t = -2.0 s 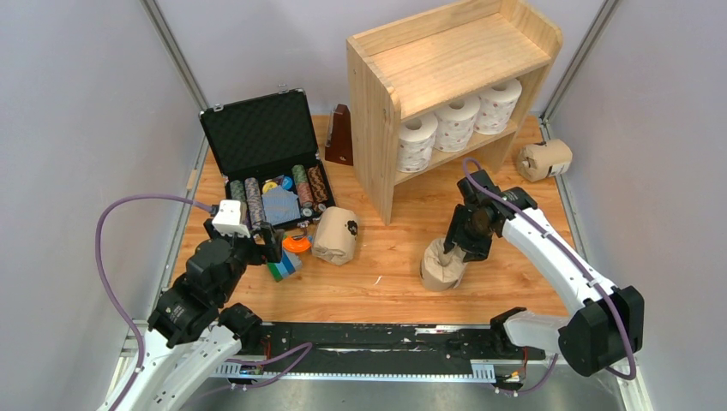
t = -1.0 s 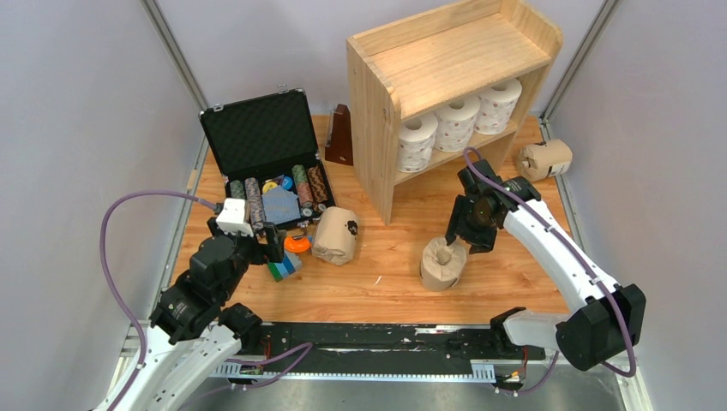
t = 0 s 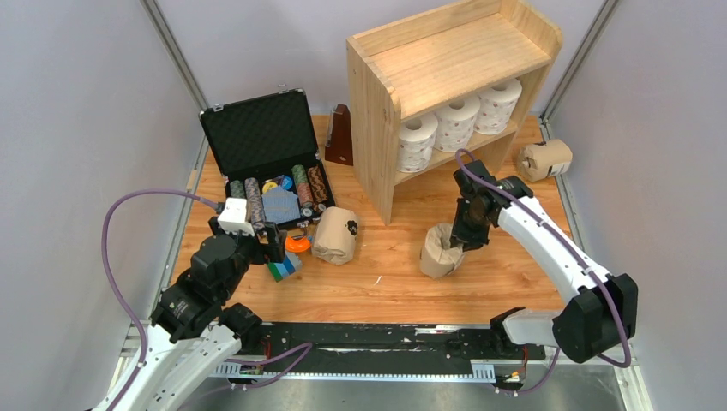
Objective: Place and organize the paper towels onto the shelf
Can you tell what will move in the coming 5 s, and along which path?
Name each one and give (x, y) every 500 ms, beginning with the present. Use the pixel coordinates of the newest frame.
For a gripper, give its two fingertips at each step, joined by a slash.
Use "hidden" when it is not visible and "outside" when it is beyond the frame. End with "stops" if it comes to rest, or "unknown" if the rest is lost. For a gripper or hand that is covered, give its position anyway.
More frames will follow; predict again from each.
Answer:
brown wrapped roll with white label: (442, 251) (475, 172) (508, 105) (501, 77) (494, 64) (487, 53) (482, 51) (484, 51) (487, 50) (499, 37) (512, 24)
robot's right gripper: (454, 246)/(461, 248) (490, 174)/(498, 177) (529, 113)/(538, 116) (521, 84)/(530, 86) (514, 65)/(527, 69) (500, 36)/(521, 41) (490, 17)/(528, 23) (497, 29)/(546, 31) (476, 55)/(521, 55) (485, 39)/(530, 43) (494, 31)/(534, 36)

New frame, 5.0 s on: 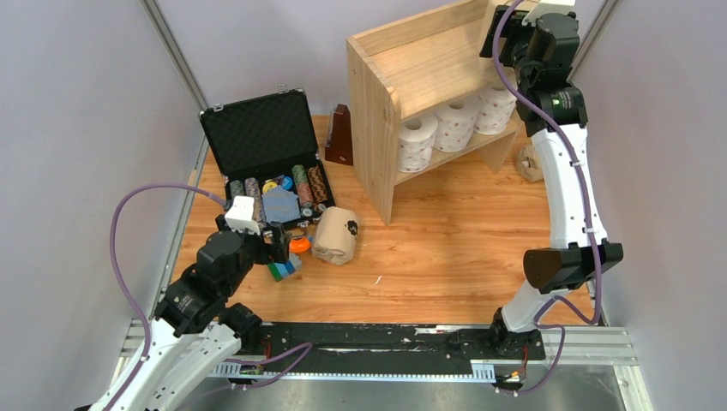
brown wrapped roll with cartoon print: (336, 235) (336, 235) (336, 235) (336, 235) (336, 235) (336, 235) (336, 234) (336, 234) (336, 234) (376, 256) (408, 250)
robot's left gripper: (256, 229)/(290, 233) (256, 229)/(290, 233) (255, 228)/(289, 233) (266, 232)/(299, 236) (294, 251)/(322, 251) (296, 249)/(325, 247) (276, 252)/(304, 246) (255, 252)/(285, 243) (245, 250)/(277, 244) (246, 238)/(280, 237) (247, 235)/(280, 236)
robot's right gripper: (494, 31)/(535, 36) (494, 27)/(537, 32) (489, 40)/(533, 45) (485, 95)/(526, 95) (442, 191)/(468, 192) (379, 258)/(403, 250) (329, 258)/(354, 240) (328, 253)/(348, 234) (339, 244)/(348, 236) (381, 261)/(392, 257) (424, 248)/(435, 251)

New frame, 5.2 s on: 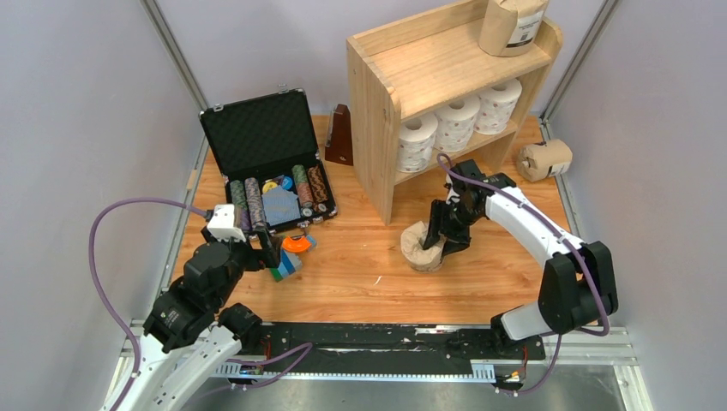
brown wrapped roll with cartoon print: (423, 246) (425, 246) (426, 245) (426, 245) (426, 245) (432, 230) (452, 185) (478, 114) (478, 73) (471, 53) (464, 43)
robot's right gripper: (425, 249)/(440, 253) (427, 236)/(451, 241) (431, 222)/(456, 220) (425, 224)/(448, 220) (429, 237)/(445, 234) (435, 237)/(444, 236) (458, 179)/(468, 179) (506, 112)/(518, 113) (496, 68)/(508, 68) (487, 51)/(505, 51) (485, 37)/(514, 37)

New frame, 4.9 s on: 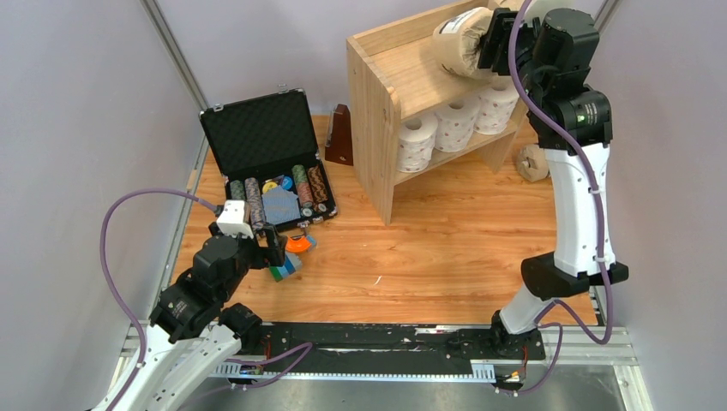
brown wrapped roll with cartoon print: (466, 44) (457, 35) (452, 28) (448, 25) (448, 27) (455, 29) (463, 30) (470, 32) stops
robot's right gripper: (486, 39)/(514, 39) (468, 25)/(499, 24) (461, 16)/(503, 14) (455, 17)/(497, 13) (447, 25)/(490, 17) (433, 39)/(472, 35) (440, 40)/(470, 37) (458, 42)/(501, 40) (501, 55)/(549, 61) (516, 140)/(552, 162) (554, 156)/(569, 188)

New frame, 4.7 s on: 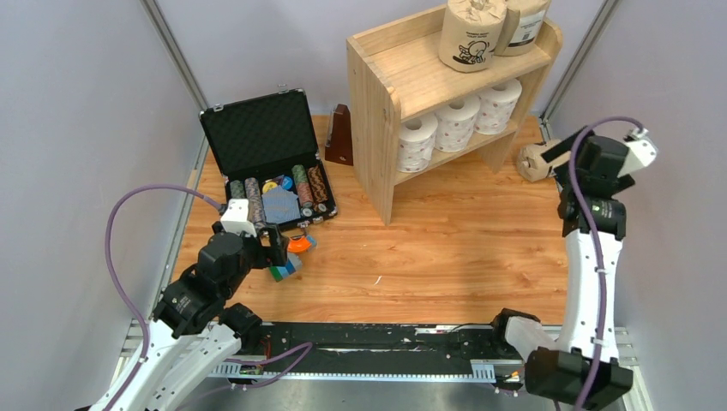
brown wrapped roll with black logo: (544, 160) (544, 160) (543, 160) (541, 159) (538, 166) (492, 206) (443, 235) (442, 245) (442, 254) (442, 261) (438, 262)
robot's left gripper: (253, 237)/(287, 238) (253, 237)/(287, 238) (258, 238)/(292, 240) (259, 238)/(293, 240) (260, 238)/(293, 241) (258, 237)/(290, 241) (262, 235)/(293, 241) stops
robot's right gripper: (554, 150)/(580, 181) (548, 157)/(559, 189) (548, 150)/(552, 180) (544, 147)/(547, 177) (540, 156)/(544, 179) (490, 195)/(500, 218) (433, 232)/(454, 247) (422, 254)/(451, 272) (437, 236)/(464, 259) (438, 240)/(466, 261) (430, 244)/(456, 262)

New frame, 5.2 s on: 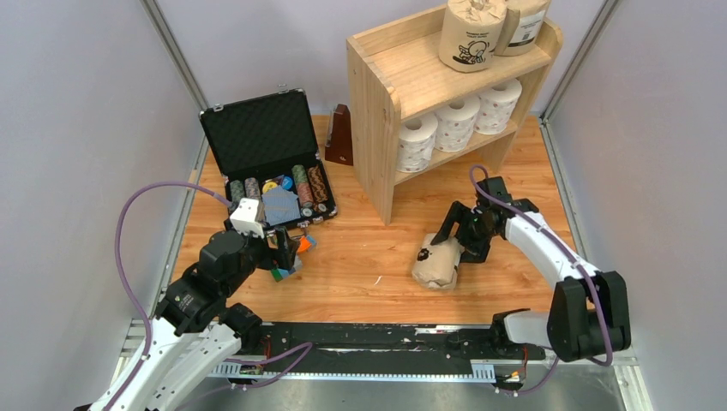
brown wrapped roll with black logo: (437, 262) (451, 228) (478, 153) (474, 77) (435, 58) (417, 49) stops
robot's left gripper: (266, 236)/(298, 241) (267, 236)/(299, 242) (268, 236)/(300, 242) (267, 236)/(299, 242) (264, 235)/(296, 240) (262, 235)/(294, 239) (259, 235)/(292, 238) (252, 234)/(285, 237) (230, 234)/(263, 231) (213, 237)/(245, 229) (214, 236)/(246, 229)
robot's right gripper: (433, 243)/(456, 259) (448, 218)/(471, 225) (473, 155)/(502, 147) (467, 80)/(500, 66) (430, 59)/(459, 46) (410, 47)/(445, 32) (420, 43)/(461, 27) (471, 94)/(519, 84) (516, 195)/(560, 202) (531, 211)/(571, 225) (531, 213)/(570, 229)

